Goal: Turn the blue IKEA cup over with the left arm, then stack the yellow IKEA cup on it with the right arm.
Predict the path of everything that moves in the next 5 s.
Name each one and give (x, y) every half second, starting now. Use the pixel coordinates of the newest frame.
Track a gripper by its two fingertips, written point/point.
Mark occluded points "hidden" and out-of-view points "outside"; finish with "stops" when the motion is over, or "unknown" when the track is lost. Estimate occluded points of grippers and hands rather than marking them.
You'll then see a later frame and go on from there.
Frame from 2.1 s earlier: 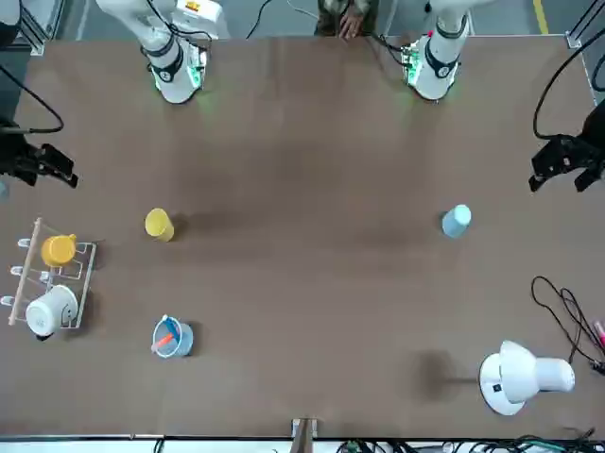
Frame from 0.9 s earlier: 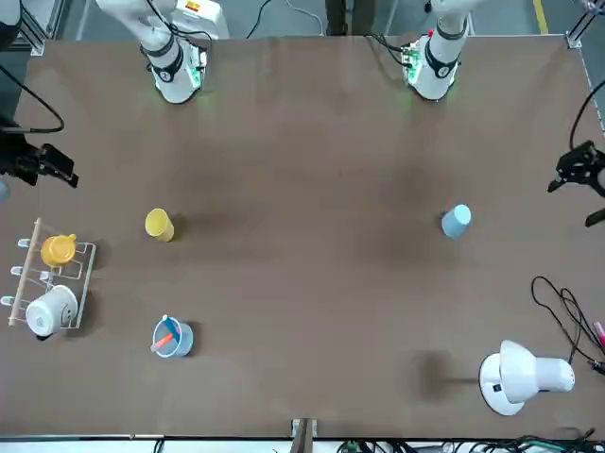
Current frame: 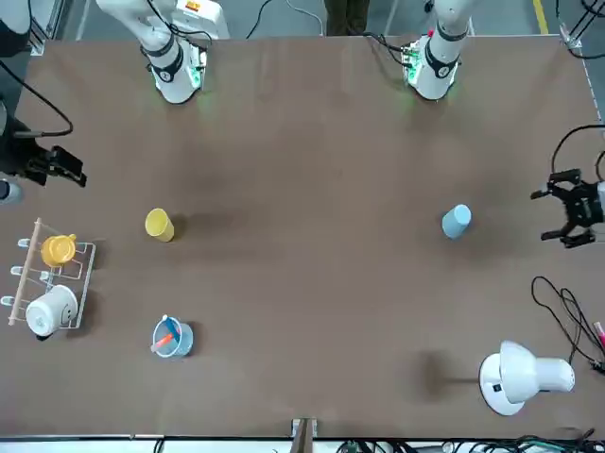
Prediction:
blue cup: (456, 221) (456, 221) (456, 221) (456, 221) (456, 221) (456, 221) (455, 221) (458, 227) (459, 235) (442, 235) (414, 226)
left gripper: (84, 186)/(86, 176) (95, 187)/(97, 177) (115, 203)/(117, 194) (126, 213)/(128, 202) (138, 222)/(140, 209) (152, 224)/(153, 212) (155, 224)/(156, 212) (157, 226)/(159, 213) (155, 228)/(157, 216) stops
right gripper: (531, 196)/(542, 237) (515, 204)/(521, 243) (495, 211)/(500, 249) (481, 203)/(483, 240) (467, 198)/(468, 233) (458, 205)/(459, 239) (453, 208)/(454, 242) (455, 213)/(455, 245) (459, 221)/(457, 252) (442, 221)/(440, 254) (414, 213)/(416, 248)

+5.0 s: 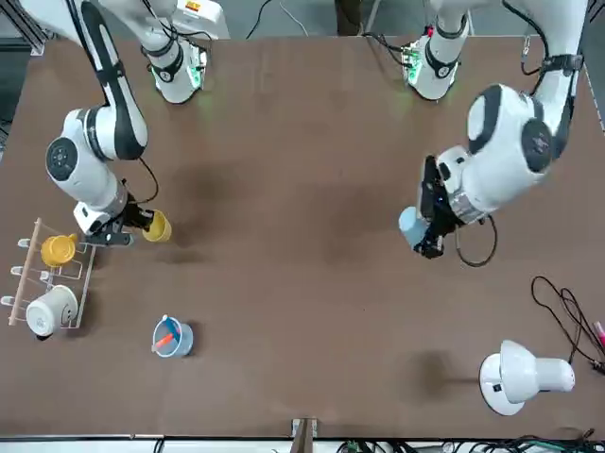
blue cup: (414, 226) (369, 213) (338, 197) (321, 207) (307, 205) (303, 202) (301, 203) (298, 203) stops
yellow cup: (157, 226) (165, 225) (169, 228) (169, 230) (168, 230) (165, 229) (168, 229) (171, 228) (181, 227) (220, 221) (263, 212)
left gripper: (150, 227)/(153, 216) (158, 226)/(161, 214) (162, 229)/(164, 217) (162, 232)/(163, 219) (159, 232)/(161, 219) (156, 232)/(158, 219) (159, 231)/(161, 218) (163, 231)/(165, 217) (173, 229)/(175, 215) (213, 223)/(217, 209) (256, 213)/(262, 200)
right gripper: (414, 213)/(416, 248) (371, 201)/(369, 233) (341, 187)/(334, 210) (326, 193)/(314, 216) (311, 192)/(299, 216) (309, 191)/(295, 212) (313, 189)/(296, 209) (317, 188)/(298, 206) (329, 190)/(309, 207) (380, 207)/(368, 227) (437, 221)/(444, 238)

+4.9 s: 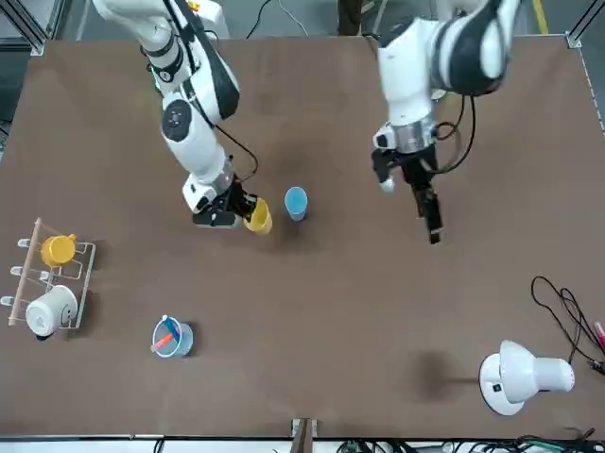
yellow cup: (258, 216) (284, 197) (294, 186) (294, 187) (293, 190) (296, 200) stops
left gripper: (251, 217)/(256, 204) (278, 196)/(284, 185) (288, 184)/(295, 174) (288, 185)/(295, 175) (287, 187)/(294, 176) (286, 192)/(295, 176) (256, 222)/(260, 202) (197, 250)/(197, 230) (140, 251)/(140, 233) (91, 233)/(93, 220) (57, 209)/(61, 199)
right gripper: (437, 227)/(435, 243) (440, 195)/(478, 219) (470, 188)/(513, 192) (481, 183)/(524, 178) (476, 188)/(518, 182) (500, 186)/(542, 180) (500, 186)/(542, 180) (499, 185)/(542, 180) (499, 185)/(542, 180) (500, 186)/(543, 180) (505, 185)/(548, 180)

